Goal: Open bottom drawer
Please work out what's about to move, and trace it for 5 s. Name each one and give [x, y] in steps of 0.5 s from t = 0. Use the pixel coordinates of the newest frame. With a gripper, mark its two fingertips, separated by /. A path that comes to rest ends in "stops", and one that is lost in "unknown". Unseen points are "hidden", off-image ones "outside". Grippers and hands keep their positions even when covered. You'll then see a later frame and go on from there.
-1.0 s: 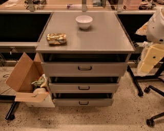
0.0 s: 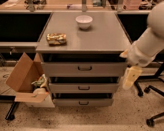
robot gripper with yellow fingers: [120, 56]/[126, 89] [111, 69]/[117, 100] [107, 75]/[113, 104] [102, 81]/[109, 110] [98, 87]/[105, 114] [91, 96]/[100, 122] [87, 102]/[97, 127] [86, 104]/[96, 129] [87, 103]/[97, 126] [90, 105]/[100, 126] [91, 108]/[101, 128]

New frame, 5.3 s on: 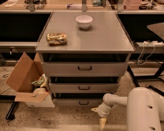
grey bottom drawer with black handle: [84, 100] [84, 100] [84, 100] [84, 100] [84, 100] [84, 101] [84, 103] [84, 106] [84, 109] [84, 112] [84, 112]
robot gripper with yellow fingers: [91, 110]/[102, 129] [93, 105]/[103, 125] [94, 100]/[104, 120] [96, 96]/[104, 115] [96, 95]/[103, 113] [96, 98]/[100, 113] [97, 102]/[99, 112] [98, 107]/[99, 113] [98, 114]/[99, 119] [98, 119]/[99, 124] [98, 119]/[99, 125]

